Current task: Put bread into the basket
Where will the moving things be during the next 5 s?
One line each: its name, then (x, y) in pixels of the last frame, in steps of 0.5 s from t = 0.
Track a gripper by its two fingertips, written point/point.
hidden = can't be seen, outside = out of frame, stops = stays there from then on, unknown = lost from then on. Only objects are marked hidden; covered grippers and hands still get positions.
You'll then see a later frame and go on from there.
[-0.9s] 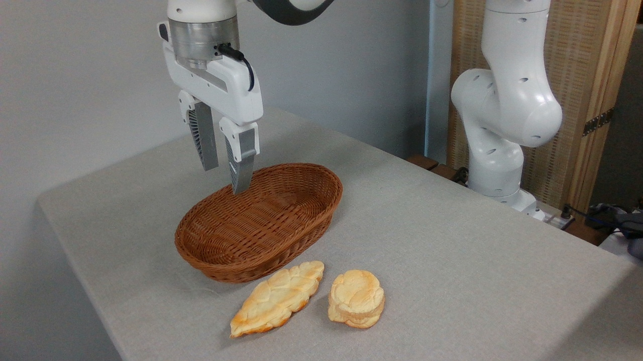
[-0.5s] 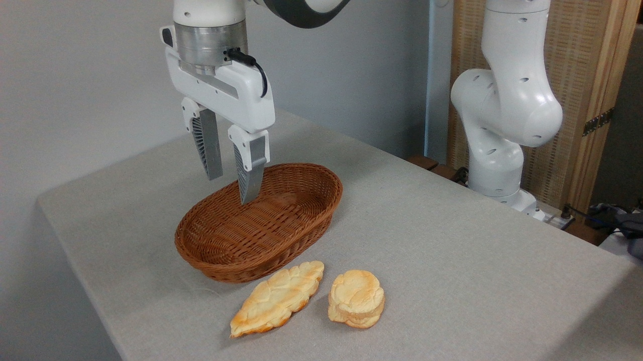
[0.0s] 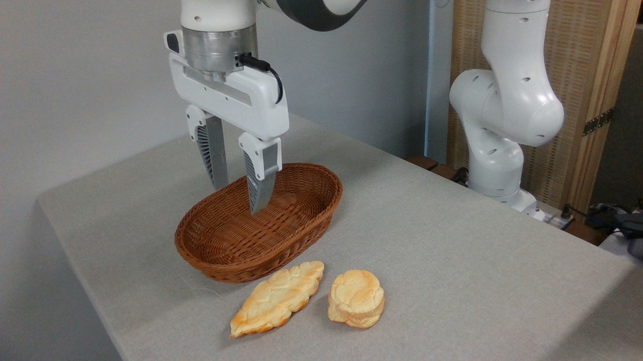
round bread roll: (356, 299) (356, 299) (356, 299) (356, 299) (356, 299) (356, 300) (356, 301) (356, 302) (350, 299) (321, 280) (292, 261)
robot gripper: (221, 189)/(258, 213) (225, 190)/(262, 215) (236, 198)/(271, 223) (278, 231)/(302, 255) (320, 263)/(332, 287) (347, 286)/(353, 310) (352, 295)/(358, 320) (356, 300)/(362, 323) (352, 297)/(357, 316) (325, 274)/(330, 293) (298, 252)/(303, 270)

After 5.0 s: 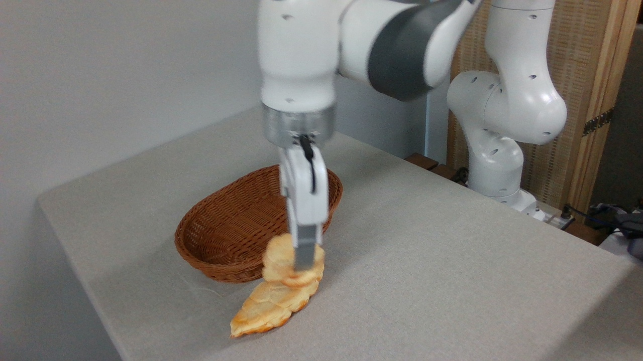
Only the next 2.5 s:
round bread roll: (292, 261) (272, 249) (252, 238) (231, 227) (234, 230) (237, 233)
robot gripper: (298, 252)/(303, 270) (275, 232)/(284, 254) (251, 212)/(264, 238) (227, 193)/(244, 222) (239, 196)/(263, 225) (251, 200)/(281, 227)

